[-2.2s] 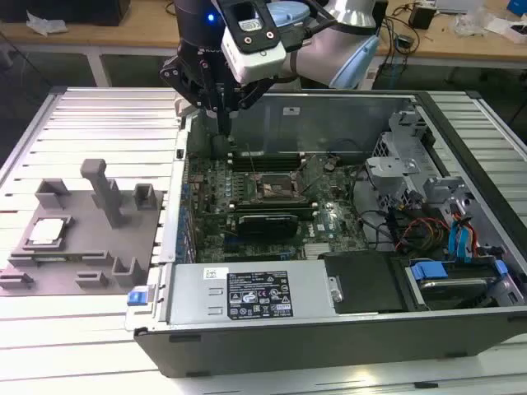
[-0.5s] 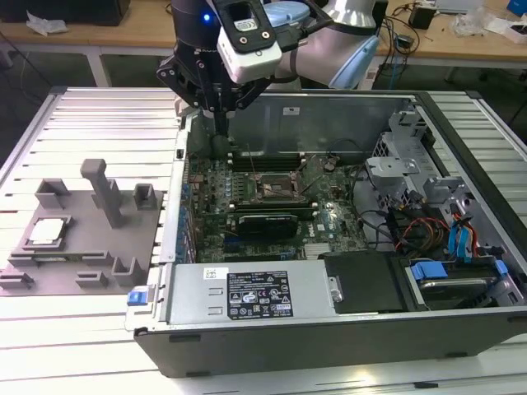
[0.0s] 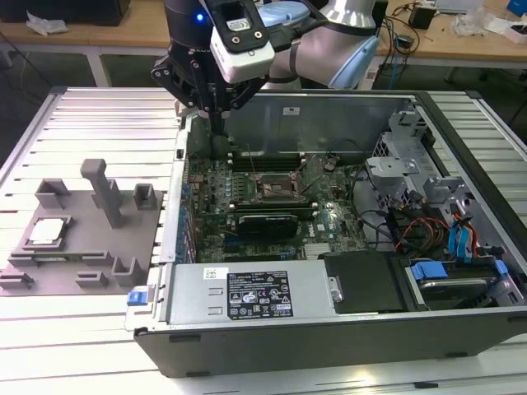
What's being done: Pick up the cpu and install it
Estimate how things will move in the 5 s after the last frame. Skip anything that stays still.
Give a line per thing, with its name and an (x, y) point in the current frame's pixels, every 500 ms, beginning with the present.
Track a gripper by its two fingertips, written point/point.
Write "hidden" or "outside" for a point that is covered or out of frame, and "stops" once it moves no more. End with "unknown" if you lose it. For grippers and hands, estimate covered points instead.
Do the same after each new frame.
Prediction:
gripper: (218, 133)/(218, 133) (214, 134)/(213, 134) (208, 134)/(208, 134) (204, 134)/(203, 134) (198, 134)/(198, 134) (191, 134)/(191, 134) (184, 134)/(184, 134) (177, 134)/(177, 134) (170, 134)/(169, 134) (163, 134)/(162, 134) (152, 135)/(151, 135)

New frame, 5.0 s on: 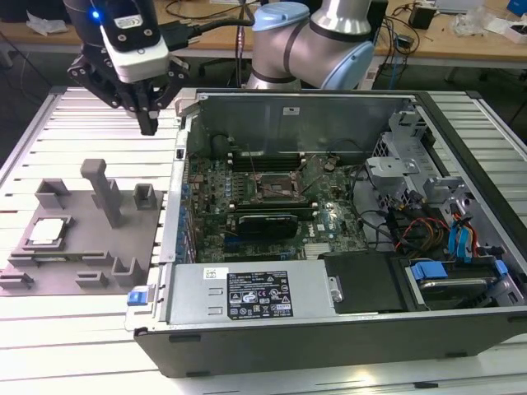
gripper: (152, 135)/(151, 135) (137, 135)/(137, 135) (129, 135)/(129, 135) (118, 135)/(117, 135) (105, 135)/(105, 135) (92, 135)/(92, 135) (77, 136)/(77, 136) (66, 138)/(65, 138) (52, 142)/(52, 142) (47, 148)/(47, 148) (50, 156)/(49, 156)

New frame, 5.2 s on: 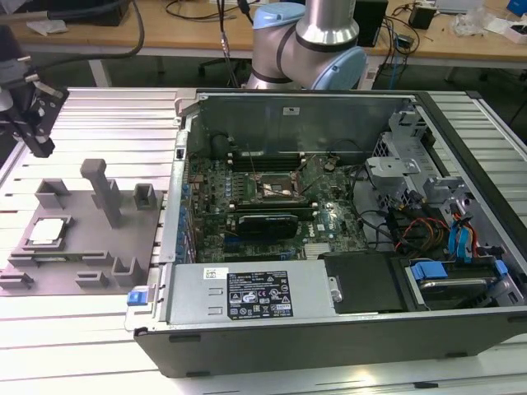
gripper: (51, 160)/(50, 160) (53, 171)/(53, 171) (54, 178)/(53, 178) (54, 183)/(54, 183) (56, 187)/(55, 187) (56, 187)/(55, 187) (55, 187)/(55, 187) (52, 187)/(51, 187) (41, 190)/(41, 190) (37, 195)/(36, 195) (34, 200)/(34, 200)

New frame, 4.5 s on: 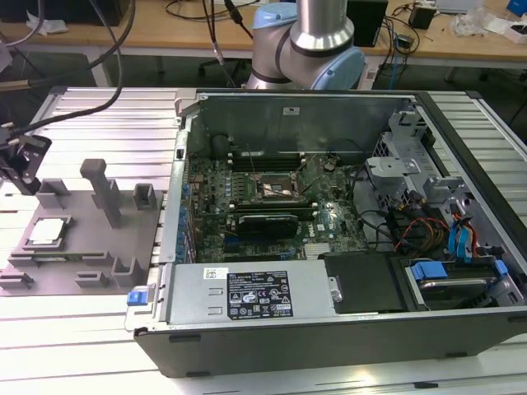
gripper: (37, 195)/(36, 195) (34, 200)/(34, 200) (35, 206)/(35, 206) (37, 210)/(37, 210) (40, 215)/(39, 215) (41, 220)/(41, 220) (44, 227)/(44, 227) (47, 231)/(46, 231) (47, 231)/(47, 231) (50, 231)/(44, 231) (59, 231)/(34, 231)

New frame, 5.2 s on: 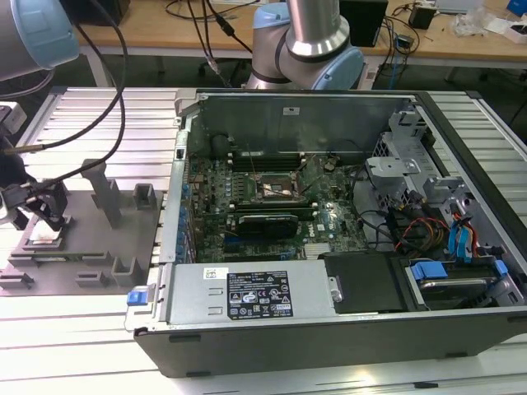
gripper: (61, 230)/(32, 230) (65, 234)/(33, 234) (66, 238)/(36, 238) (67, 238)/(36, 238) (67, 239)/(37, 238) (69, 238)/(34, 238) (70, 236)/(35, 236) (68, 236)/(33, 235) stops

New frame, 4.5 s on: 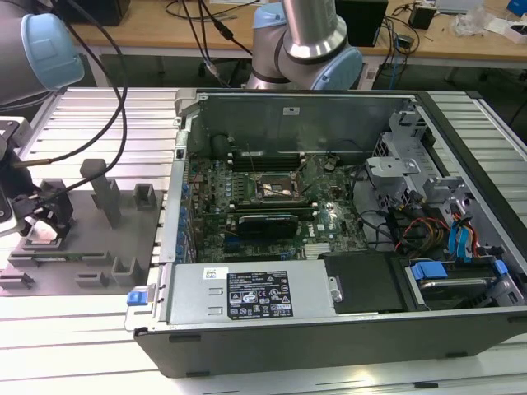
silver square CPU: (45, 230) (45, 230) (45, 230) (44, 230) (44, 230) (43, 229) (42, 228) (40, 226) (39, 224) stops
gripper: (68, 236)/(33, 236) (64, 237)/(38, 237) (64, 237)/(38, 237) (64, 236)/(36, 236) (64, 236)/(36, 236) (65, 235)/(34, 235) (63, 236)/(37, 235) (62, 234)/(35, 234) (59, 229)/(31, 229) stops

